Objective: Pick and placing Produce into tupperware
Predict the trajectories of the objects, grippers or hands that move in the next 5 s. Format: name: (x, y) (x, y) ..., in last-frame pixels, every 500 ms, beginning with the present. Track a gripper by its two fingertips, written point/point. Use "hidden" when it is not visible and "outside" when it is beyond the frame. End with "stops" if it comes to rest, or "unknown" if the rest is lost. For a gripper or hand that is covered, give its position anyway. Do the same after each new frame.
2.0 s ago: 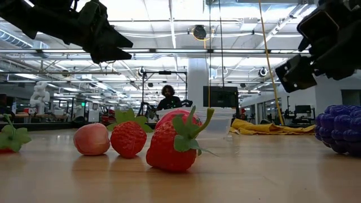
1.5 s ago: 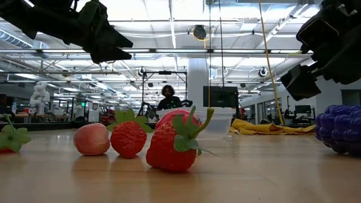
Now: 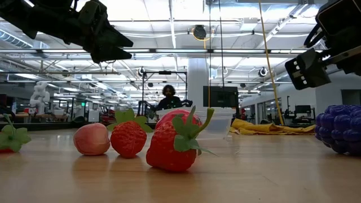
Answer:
robot's right gripper: outside/(303, 58) outside/(303, 59) outside/(304, 63) outside/(297, 65) outside/(299, 51) outside/(292, 0) outside outside/(291, 64) outside/(283, 106) outside/(294, 124) outside/(288, 127)

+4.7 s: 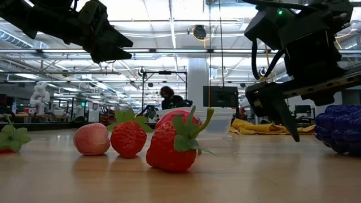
purple toy grapes: (347, 130) (347, 130) (347, 130) (347, 130) (347, 130) (344, 130) (341, 130) (298, 101) (246, 66) (204, 42) (203, 64)
robot's right gripper: outside/(287, 126) outside/(288, 128) outside/(289, 129) outside/(289, 128) outside/(290, 129) outside/(296, 127) outside/(301, 126) (352, 102)/(292, 118) (243, 43)/(218, 48) (196, 35)/(189, 37) (179, 66)/(175, 66)

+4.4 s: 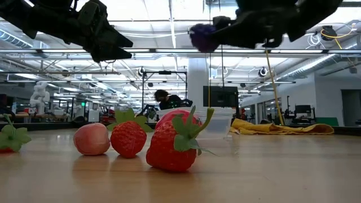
purple toy grapes: (205, 38) (203, 60) (202, 81) (201, 99) (205, 102) (209, 105) (209, 104) (203, 124) stops
robot's left gripper: (132, 57)/(133, 46) (132, 57)/(133, 46) (131, 59)/(132, 48) (131, 59)/(132, 48) (131, 59)/(132, 48) (131, 59)/(132, 48) (131, 59)/(132, 48) (131, 59)/(132, 48) (131, 57)/(131, 45) (128, 43)/(125, 26) (143, 57)/(129, 37)
robot's right gripper: (203, 32)/(193, 34) (178, 59)/(174, 60) (190, 84)/(184, 84) (202, 99)/(195, 98) (203, 99)/(196, 99) (209, 104)/(201, 104) (208, 104)/(200, 103) (201, 96)/(192, 95) (194, 45)/(185, 51) (209, 5)/(195, 18) (208, 5)/(195, 18)

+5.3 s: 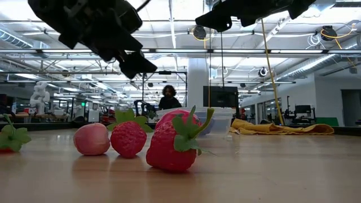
robot's left gripper: (154, 70)/(140, 49) (158, 96)/(147, 74) (155, 101)/(146, 82) (158, 111)/(151, 93) (165, 118)/(162, 102) (165, 121)/(165, 104) (163, 121)/(164, 102) (162, 120)/(165, 101) (167, 115)/(170, 98) (181, 139)/(188, 128) (180, 140)/(188, 130)
robot's right gripper: (208, 5)/(195, 19) (208, 6)/(195, 19) (208, 8)/(195, 21) (206, 13)/(194, 25) (205, 13)/(194, 25) (206, 14)/(194, 26) stops

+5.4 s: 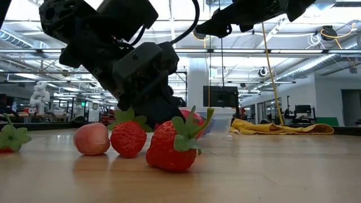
pink toy dragon fruit: (179, 126) (175, 114) (171, 102) (168, 90) (169, 82) (173, 88) (178, 99) (177, 102) (177, 105) stops
robot's left gripper: (180, 140)/(185, 134) (177, 139)/(182, 132) (172, 121)/(176, 113) (167, 101)/(170, 95) (169, 90)/(175, 88) (173, 93)/(179, 88) (177, 107)/(183, 103) (176, 109)/(182, 106) (176, 113)/(183, 110) stops
robot's right gripper: (207, 15)/(195, 28) (207, 16)/(196, 28) (208, 18)/(196, 30) (208, 18)/(196, 30) (205, 17)/(195, 28) (203, 27)/(201, 30) (204, 32)/(203, 33) (204, 36)/(204, 36) (203, 36)/(207, 33) (202, 29)/(206, 26) (202, 29)/(206, 26)

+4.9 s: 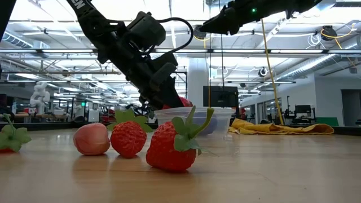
pink toy dragon fruit: (178, 107) (178, 107) (177, 125) stops
robot's left gripper: (177, 113)/(183, 110) (177, 113)/(183, 110) (178, 111)/(187, 107) (171, 63)/(174, 51) (147, 80)/(152, 77) (133, 97)/(137, 96) (121, 93)/(117, 90) (119, 83)/(89, 64) (102, 87)/(52, 70) (84, 90)/(20, 79) (69, 100)/outside

